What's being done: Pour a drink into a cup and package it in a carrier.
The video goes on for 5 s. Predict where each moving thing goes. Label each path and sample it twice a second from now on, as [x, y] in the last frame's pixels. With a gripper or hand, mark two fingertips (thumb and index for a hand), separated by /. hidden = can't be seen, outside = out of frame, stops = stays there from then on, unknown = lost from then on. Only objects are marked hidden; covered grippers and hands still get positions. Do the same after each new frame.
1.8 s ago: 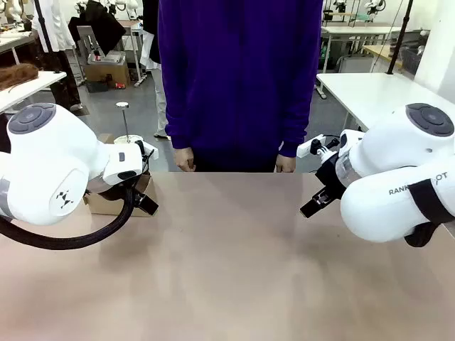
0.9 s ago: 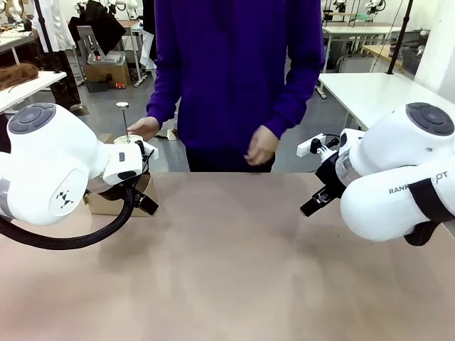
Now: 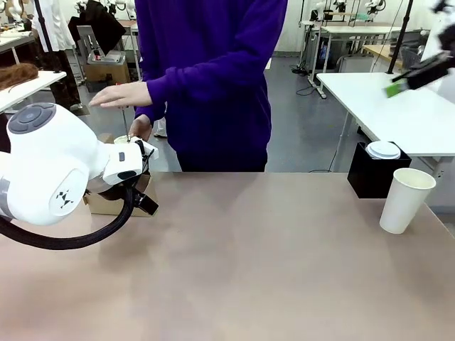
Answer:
glass French press: [131, 159] [131, 159] [131, 159] [131, 159] [131, 159] hidden hidden hidden [138, 121] [145, 95] [156, 95]
tall white paper cup: [405, 200] [405, 200] [405, 200] [405, 200] [405, 200] [405, 200] [403, 200] [398, 199] [394, 200] [390, 200] [388, 200]
hand on the left: [131, 134]/[136, 145] [131, 135]/[136, 145] [131, 135]/[136, 146] [132, 136]/[136, 146] [132, 136]/[136, 146] outside outside outside [134, 101]/[135, 112] [134, 71]/[135, 82] [143, 71]/[144, 83]
hand on the right: [107, 106]/[90, 104] [107, 115]/[90, 114] [108, 124]/[91, 124] [109, 129]/[92, 129] [112, 134]/[95, 134] [115, 139]/[100, 137] [118, 141]/[103, 136] [120, 130]/[108, 127] [126, 93]/[116, 92] [135, 62]/[124, 61] [151, 62]/[139, 59]
robot's right gripper: [394, 86]/[386, 93] [454, 130]/outside [444, 151]/[454, 164] [447, 150]/outside [454, 170]/outside [438, 181]/[445, 197] [419, 188]/[423, 203] [405, 191]/[408, 205] [393, 194]/[397, 209] [378, 192]/[382, 206] [371, 192]/[375, 205]

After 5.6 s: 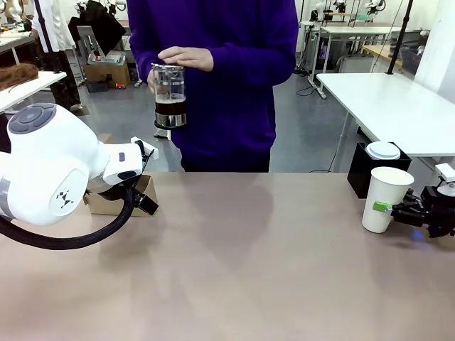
glass French press: [170, 96] [197, 95] [225, 100] [246, 119] [255, 122] [255, 121] [255, 120] [256, 118] [257, 118] [252, 120] [227, 125]
tall white paper cup: [385, 199] [338, 174] [291, 159] [282, 163] stops
hand on the left: [154, 72]/[155, 85] [183, 68]/[183, 81] [211, 72]/[212, 85] [236, 89]/[237, 102] [259, 97]/[252, 105] [264, 97]/[257, 104] [269, 97]/[261, 103] [273, 96]/[266, 101] [274, 95]/[268, 100] [267, 96]/[261, 103] [233, 98]/[228, 110]
hand on the right: [171, 61]/[159, 56] [203, 60]/[192, 55] [234, 66]/[223, 60] [247, 78]/[262, 87] [261, 87]/[281, 102] [263, 88]/[284, 105] [266, 89]/[287, 107] [268, 89]/[289, 108] [270, 89]/[291, 107] [264, 90]/[283, 107] [236, 96]/[242, 104]
robot's right gripper: [371, 192]/[374, 205] [340, 162]/[339, 175] [284, 153]/[278, 164] [275, 158]/[269, 166] stops

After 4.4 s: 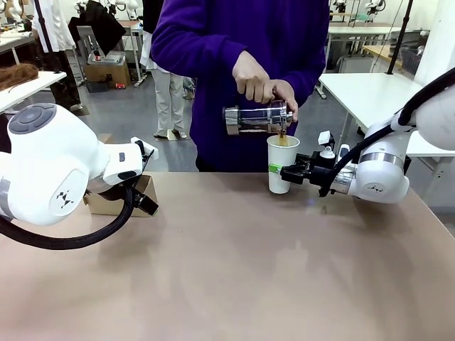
glass French press: [257, 119] [232, 124] [206, 130] [155, 147] [127, 161] stops
white plastic lid: hidden hidden hidden hidden hidden hidden hidden hidden hidden [354, 80] [319, 112]
hand on the left: [274, 95]/[267, 102] [240, 98]/[235, 108] [206, 101]/[202, 115] [159, 120]/[158, 134] [138, 135]/[139, 146] [156, 156]/[153, 164] [179, 170]/[175, 176] [199, 170]/[196, 177] [222, 166]/[218, 172] [249, 149]/[248, 163] [259, 149]/[259, 169]
hand on the right: [270, 89]/[291, 107] [241, 95]/[250, 104] [213, 101]/[209, 101] [160, 118]/[148, 117] [134, 130]/[120, 130] [217, 137]/[213, 143] [305, 135]/[315, 141] [356, 129]/[373, 131] [379, 127]/[396, 134] [341, 73]/[363, 84] [303, 107]/[318, 118]

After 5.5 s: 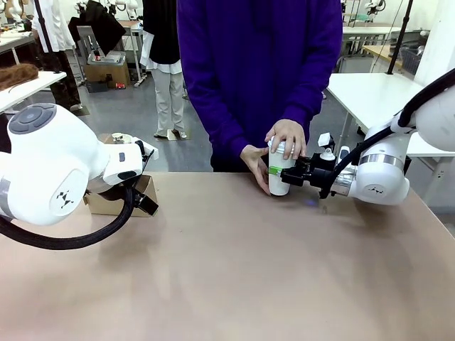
glass French press: [126, 163] [126, 163] [126, 163] [126, 163] [126, 163] [129, 161] [170, 155] [246, 135] [318, 107] [370, 87] [388, 81]
tall white paper cup: [282, 166] [283, 167] [282, 166] [282, 166] [283, 162] [292, 129] [297, 111] stops
white plastic lid: [284, 144] [285, 144] [284, 143] [284, 143] [286, 138] [295, 98] [300, 73] stops
hand on the left: [269, 150]/[271, 175] [269, 150]/[271, 176] [225, 159]/[224, 175] [179, 169]/[176, 173] [133, 139]/[139, 148] [127, 131]/[136, 141] [158, 124]/[164, 133] [233, 113]/[233, 123] [305, 94]/[303, 104] [355, 78]/[353, 87] [373, 70]/[372, 78]
hand on the right: [266, 141]/[273, 152] [265, 140]/[279, 150] outside outside outside [286, 166]/[284, 170] [283, 156]/[281, 161] outside outside outside outside
robot's left gripper: [155, 213]/[131, 197] [155, 213]/[131, 197] [155, 213]/[131, 197] [155, 213]/[131, 197] [155, 213]/[131, 197] [155, 213]/[131, 197] [155, 212]/[131, 197] [155, 212]/[131, 197] [155, 212]/[131, 197] [152, 195]/[126, 181] [131, 149]/[99, 139]
robot's right gripper: [276, 160]/[269, 169] [276, 161]/[269, 169] [276, 160]/[269, 169] [276, 160]/[269, 169] [276, 159]/[270, 167] [283, 119]/[278, 127] [285, 104]/[279, 114] stops

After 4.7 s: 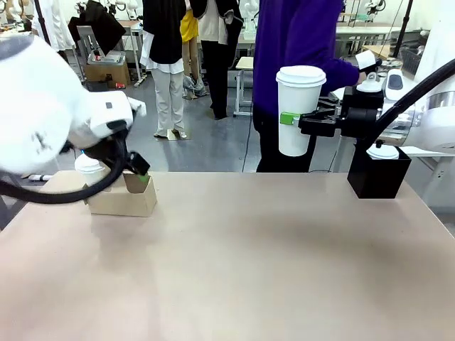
glass French press: [386, 82] [389, 80] [392, 80] [396, 80] stops
brown cardboard cup carrier: [119, 188] [119, 188] [119, 188] [119, 188] [116, 187] [116, 179] [125, 175] [169, 201] [210, 243] [213, 247] [213, 247]
short white lidded cup: [97, 178] [97, 178] [97, 178] [97, 178] [94, 177] [92, 169] [101, 163] [145, 188] [186, 232] [192, 239] [191, 238]
hand on the left: [370, 74]/[368, 82] [375, 67]/[374, 76] [377, 65]/[378, 74] outside outside outside [273, 104]/[271, 109] [246, 106]/[243, 110] outside outside outside
hand on the right: outside outside outside outside outside outside outside outside [269, 101]/[268, 106] [262, 107]/[262, 112] [264, 122]/[266, 128]
robot's left gripper: [145, 177]/[116, 165] [123, 140]/[90, 132] [120, 146]/[94, 142] [112, 146]/[105, 146] [110, 149]/[107, 149] [109, 149]/[109, 149] [111, 127]/[110, 127] [157, 141]/[156, 141] [209, 200]/[208, 200] [218, 214]/[217, 214] [229, 212]/[209, 210]

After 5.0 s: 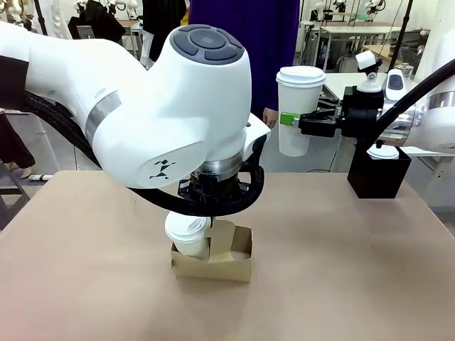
tall white paper cup: [298, 112] [286, 130] [277, 149] [278, 155] [264, 169] [256, 184] [251, 200] [247, 207] [243, 212] stops
white plastic lid: [301, 75] [287, 92] [277, 112] [279, 118] [268, 134] [260, 151] [255, 168] [248, 176] [242, 182] stops
hand on the left: outside outside [193, 154]/[189, 158] [179, 166]/[178, 170] [187, 169]/[185, 174] outside outside outside [205, 170]/[201, 175] stops
hand on the right: [264, 122]/[266, 128] outside outside outside [284, 158]/[287, 165] [282, 162]/[285, 167] [279, 167]/[282, 172] [285, 168]/[289, 174] [295, 169]/[298, 175] stops
robot's left gripper: [229, 212]/[209, 210] [230, 197]/[208, 194] [198, 165]/[166, 155] [153, 172]/[138, 155] [135, 171]/[128, 149] [105, 183]/[108, 155] [89, 200]/[97, 170] stops
robot's right gripper: [286, 106]/[280, 117] [270, 124]/[271, 135] [259, 145]/[268, 156] [259, 150]/[270, 161] [251, 156]/[262, 170] [231, 180]/[243, 196] [229, 192]/[242, 208] [227, 203]/[240, 220] [222, 207]/[235, 225] stops

